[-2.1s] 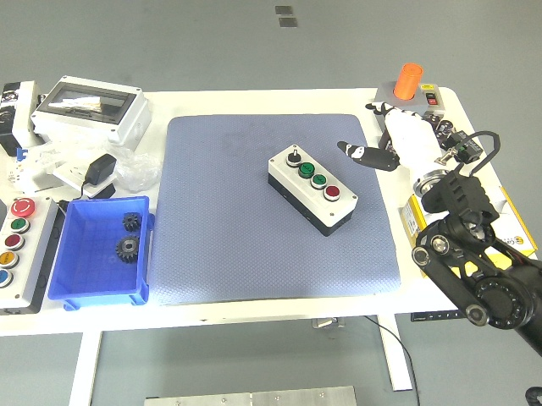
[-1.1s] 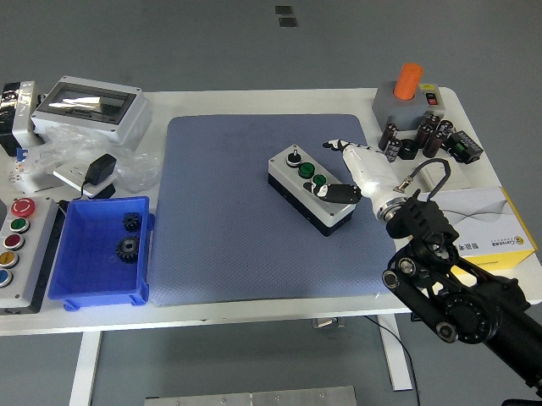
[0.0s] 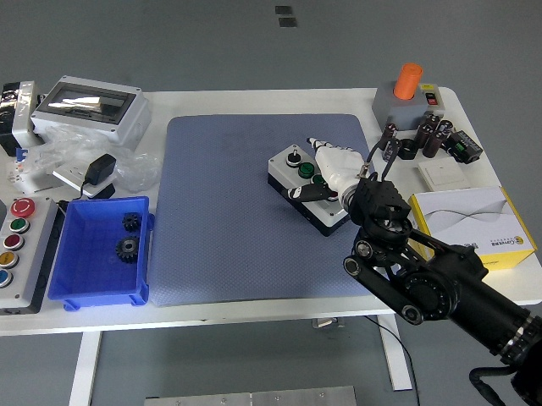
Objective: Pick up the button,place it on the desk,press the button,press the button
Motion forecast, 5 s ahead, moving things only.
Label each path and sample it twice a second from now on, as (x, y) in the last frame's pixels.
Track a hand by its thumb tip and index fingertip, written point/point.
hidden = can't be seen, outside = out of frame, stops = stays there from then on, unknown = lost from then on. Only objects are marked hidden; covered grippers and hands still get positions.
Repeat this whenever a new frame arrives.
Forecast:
grey four-button control box: (313, 189) (313, 189) (312, 189) (305, 190) (273, 192) (264, 198) (270, 211) stops
white and black robot hand: (284, 193)/(308, 140) (287, 204)/(312, 153) (290, 207)/(315, 157) (289, 207)/(309, 159) (264, 212)/(270, 161) (259, 223)/(252, 167) (266, 234)/(258, 181) (268, 235)/(258, 183) (272, 233)/(258, 184) (270, 232)/(255, 183) (269, 232)/(257, 173)

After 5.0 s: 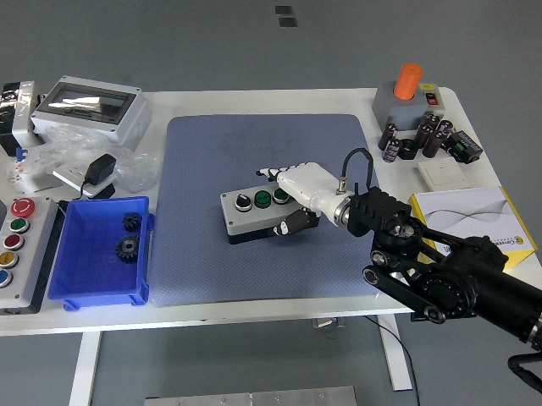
white and black robot hand: (269, 232)/(257, 173) (274, 236)/(268, 177) (279, 227)/(278, 167) (320, 185)/(320, 122) (346, 202)/(328, 152) (320, 206)/(295, 182) (323, 220)/(303, 194) (326, 231)/(303, 201) (323, 230)/(300, 200) (316, 217)/(293, 186) (297, 173)/(277, 133)

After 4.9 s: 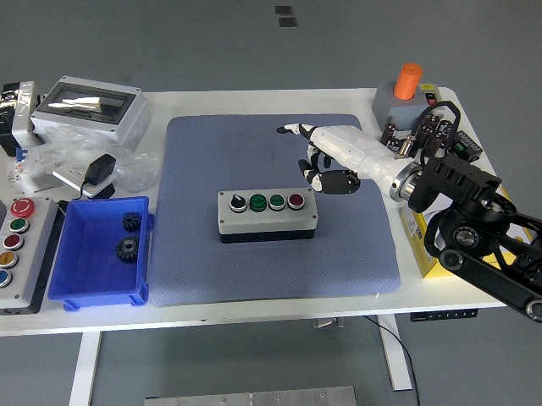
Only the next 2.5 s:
white and black robot hand: (302, 163)/(279, 130) (279, 212)/(271, 145) (257, 233)/(251, 164) (255, 238)/(248, 173) (258, 239)/(253, 176) (267, 236)/(262, 175)

